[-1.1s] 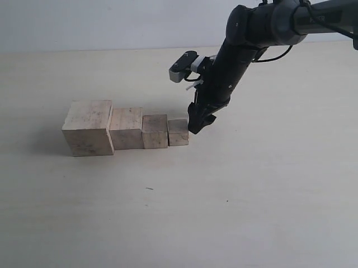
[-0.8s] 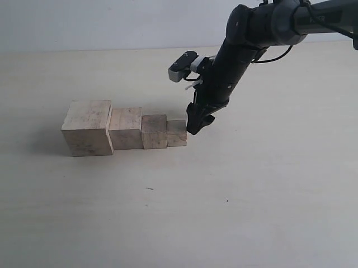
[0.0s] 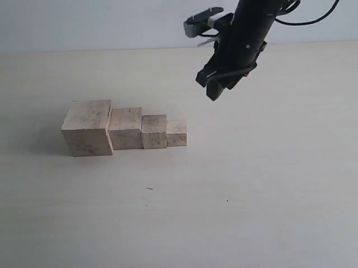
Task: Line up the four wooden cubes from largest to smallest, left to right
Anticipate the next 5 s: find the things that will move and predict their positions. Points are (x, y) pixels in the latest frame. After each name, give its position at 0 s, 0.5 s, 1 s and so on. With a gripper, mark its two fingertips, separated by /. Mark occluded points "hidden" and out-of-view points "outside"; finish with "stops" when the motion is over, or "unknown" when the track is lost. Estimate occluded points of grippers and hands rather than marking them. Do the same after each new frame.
robot's right gripper: (210, 97)/(227, 87) (188, 74)/(188, 74) (214, 67)/(214, 67) (228, 34)/(229, 34) outside outside outside outside outside outside outside

